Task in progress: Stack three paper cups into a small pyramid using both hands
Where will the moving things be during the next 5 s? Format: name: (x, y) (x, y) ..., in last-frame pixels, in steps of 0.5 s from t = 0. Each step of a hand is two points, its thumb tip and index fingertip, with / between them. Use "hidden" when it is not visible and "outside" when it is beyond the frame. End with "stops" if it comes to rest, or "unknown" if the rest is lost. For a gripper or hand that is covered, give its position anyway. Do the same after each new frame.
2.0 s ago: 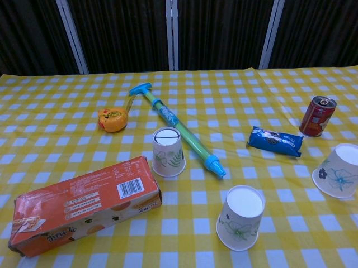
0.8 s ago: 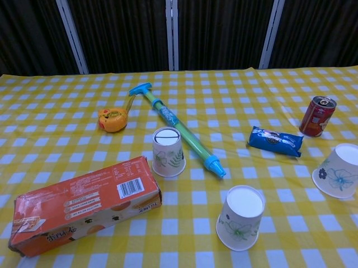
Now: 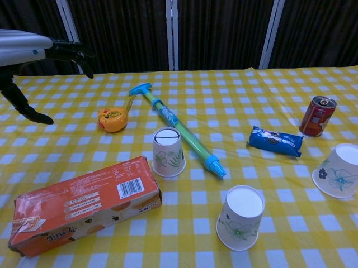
white paper cup with black-marked base: (168, 152) (168, 152) (168, 152) (168, 150) (167, 138) (171, 139) (167, 184) (181, 215) (195, 213) stops
left robot hand: (53, 122)/(92, 78) (105, 138)/(139, 100) (139, 147)/(172, 112) (158, 148)/(181, 124) (155, 138)/(175, 116) (152, 138)/(179, 112) (145, 182)/(181, 157) (163, 213)/(197, 190) (180, 213)/(210, 190) (163, 200)/(215, 150) (85, 149)/(123, 92)

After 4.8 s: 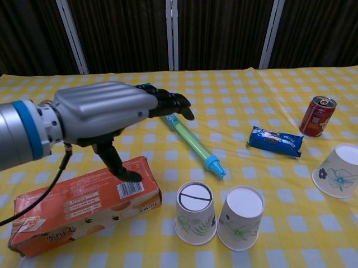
white paper cup with blue flower: (340, 171) (340, 171) (340, 171) (340, 171) (340, 171) (337, 168) (289, 126) (253, 120) (243, 154) (239, 165) (235, 170)
left robot hand: (142, 179)/(193, 119) (0, 103)/(17, 51) outside outside outside outside outside outside outside outside outside
right robot hand: outside outside (357, 131)/(347, 88) (357, 161)/(327, 130) (357, 171)/(334, 141) (355, 167)/(335, 144) (314, 127)/(286, 95) (284, 124)/(249, 85) (274, 161)/(238, 119) (268, 172)/(234, 132) (262, 176)/(231, 139)

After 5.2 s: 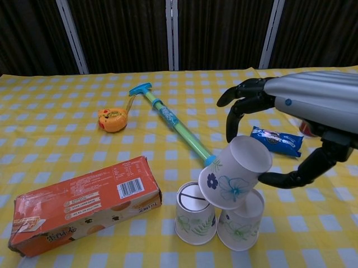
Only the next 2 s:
white paper cup with blue flower: (234, 173) (235, 173) (234, 180) (233, 187) (232, 186)
right robot hand: (259, 178)/(230, 142) (260, 178)/(231, 142) (258, 186)/(228, 148) (258, 190)/(219, 141) (263, 178)/(214, 109)

